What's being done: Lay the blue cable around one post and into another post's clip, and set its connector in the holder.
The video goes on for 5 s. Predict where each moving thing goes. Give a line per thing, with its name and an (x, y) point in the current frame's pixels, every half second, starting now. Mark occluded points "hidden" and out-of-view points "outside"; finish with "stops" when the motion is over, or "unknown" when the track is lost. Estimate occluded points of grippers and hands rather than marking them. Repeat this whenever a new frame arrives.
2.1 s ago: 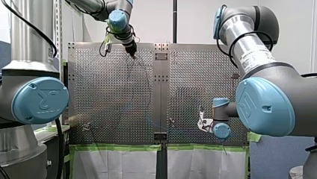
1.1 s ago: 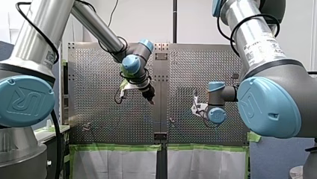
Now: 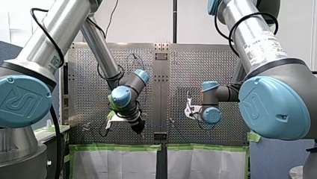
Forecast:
robot's left gripper: (142, 130) (142, 132) (152, 130) (156, 125) (162, 125) (163, 121) (165, 122) (167, 122) (167, 120) (166, 124) (163, 129)
robot's right gripper: (201, 112) (199, 112) (198, 112) (197, 112) (197, 112) (196, 112) (196, 112) (197, 112) (201, 113) (203, 121) (204, 126)

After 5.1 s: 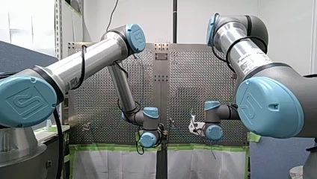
blue cable: (142, 108) (145, 106) (146, 105) (146, 105) (147, 105) (147, 105) (148, 105) (149, 104) stops
robot's left gripper: (162, 128) (161, 127) (165, 124) (164, 122) (164, 124) (162, 124) (159, 123) (160, 122) (160, 122) (156, 120) (158, 122)
robot's right gripper: (204, 127) (204, 123) (205, 121) (207, 121) (207, 121) (210, 121) (213, 121) (214, 120) (216, 119) (222, 118) (222, 118)

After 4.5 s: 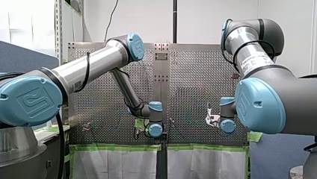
robot's left gripper: (156, 120) (158, 122) (161, 123) (165, 122) (169, 117) (169, 117) (172, 117) (173, 117) (173, 116) (166, 112) (154, 109)

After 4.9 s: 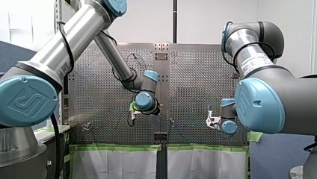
robot's left gripper: (157, 110) (145, 98) (141, 85) (136, 69) (126, 60) (129, 57) (128, 64) (128, 62) (128, 65) (128, 68) (127, 68)

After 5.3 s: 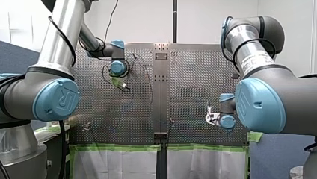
blue cable: (152, 101) (152, 98) (154, 95) (155, 93) stops
robot's right gripper: (221, 118) (221, 110) (220, 96) (221, 80) (225, 69) (233, 71) (239, 76) (241, 75) (239, 74) stops

